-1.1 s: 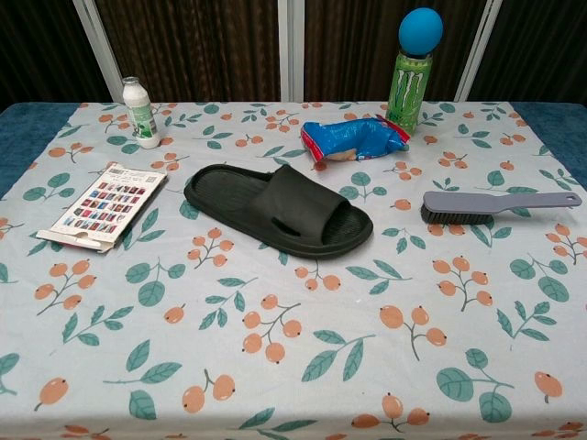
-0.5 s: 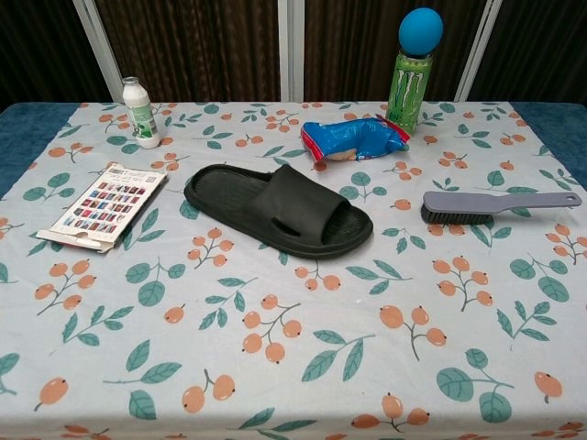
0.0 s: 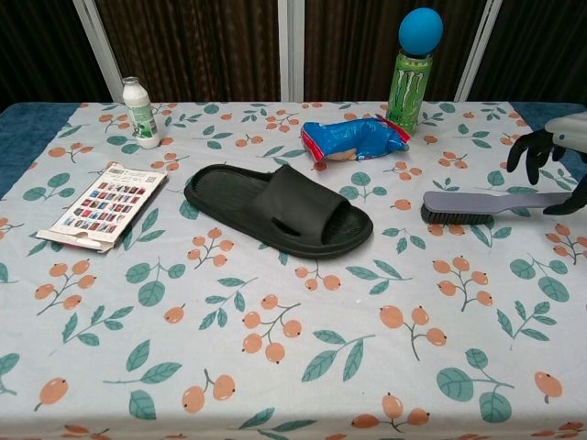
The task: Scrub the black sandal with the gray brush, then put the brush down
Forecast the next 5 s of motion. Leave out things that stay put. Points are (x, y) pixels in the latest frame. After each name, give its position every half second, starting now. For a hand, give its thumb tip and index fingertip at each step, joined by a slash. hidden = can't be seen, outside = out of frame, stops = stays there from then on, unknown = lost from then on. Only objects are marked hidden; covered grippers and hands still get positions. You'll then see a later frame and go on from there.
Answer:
gray brush: (489, 205) (489, 205) (488, 206) (484, 200) (477, 179) (486, 105) (468, 81) (447, 101) (399, 134) (354, 167) (343, 193)
left robot hand: outside outside outside outside outside outside (175, 182)/(239, 111) (201, 211)/(275, 155) (221, 230)/(271, 179) stops
right robot hand: (544, 212)/(509, 170) (526, 235)/(498, 195) (522, 238)/(503, 204) (514, 231)/(503, 197) (498, 191)/(503, 181) (504, 129)/(519, 117) (493, 103)/(505, 93) (471, 119)/(478, 107) (423, 146)/(429, 136) (378, 174)/(382, 163) (370, 197)/(370, 185)

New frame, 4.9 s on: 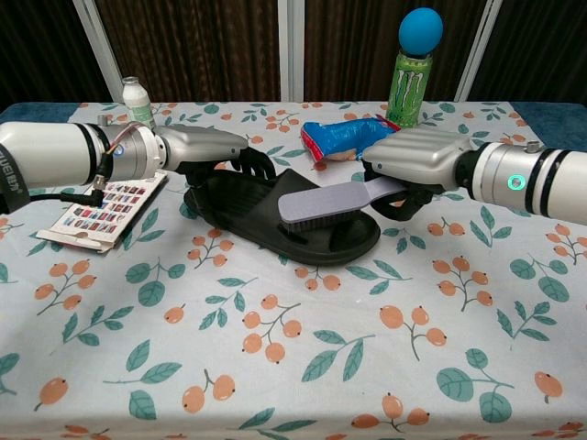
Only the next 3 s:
gray brush: (345, 200) (337, 165) (361, 194) (357, 201) (394, 168) (446, 186) (444, 226)
left robot hand: (224, 228)/(272, 181) (222, 234)/(276, 186) (218, 232)/(273, 185) (216, 231)/(272, 185) (218, 230)/(274, 181) (205, 178)/(261, 100) (78, 138)/(119, 45)
right robot hand: (371, 203)/(371, 191) (362, 171)/(366, 160) (385, 204)/(387, 190) (381, 212)/(383, 198) (419, 185)/(427, 172) (471, 201)/(466, 176) (517, 207)/(461, 130)

